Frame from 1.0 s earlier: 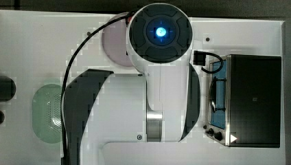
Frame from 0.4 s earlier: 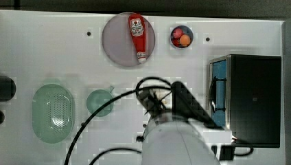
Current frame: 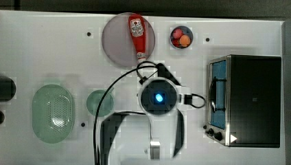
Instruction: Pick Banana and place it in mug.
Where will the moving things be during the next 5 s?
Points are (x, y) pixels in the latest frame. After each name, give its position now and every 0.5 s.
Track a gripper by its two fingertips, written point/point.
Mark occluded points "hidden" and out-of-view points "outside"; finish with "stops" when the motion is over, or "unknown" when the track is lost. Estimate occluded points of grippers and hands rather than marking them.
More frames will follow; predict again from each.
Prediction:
peeled toy banana: hidden hidden hidden hidden hidden (153, 95) hidden hidden hidden (97, 110) (101, 110)
gripper: (167, 105)/(151, 85) (161, 108)/(148, 91) (159, 108)/(147, 94) (158, 107)/(150, 97) (151, 101)/(146, 96) (155, 95)/(150, 88) (150, 111)/(142, 102) (89, 112)/(82, 104) (73, 112)/(66, 104) (91, 115)/(87, 108) (93, 119)/(83, 100)

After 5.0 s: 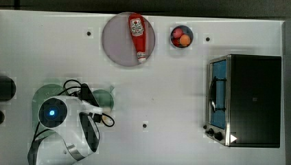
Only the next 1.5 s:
peeled toy banana: (101, 110) (101, 101) hidden (101, 101)
gripper: (92, 118)/(82, 100) (93, 114)/(81, 94) (133, 111)/(117, 82) (190, 119)/(175, 86)

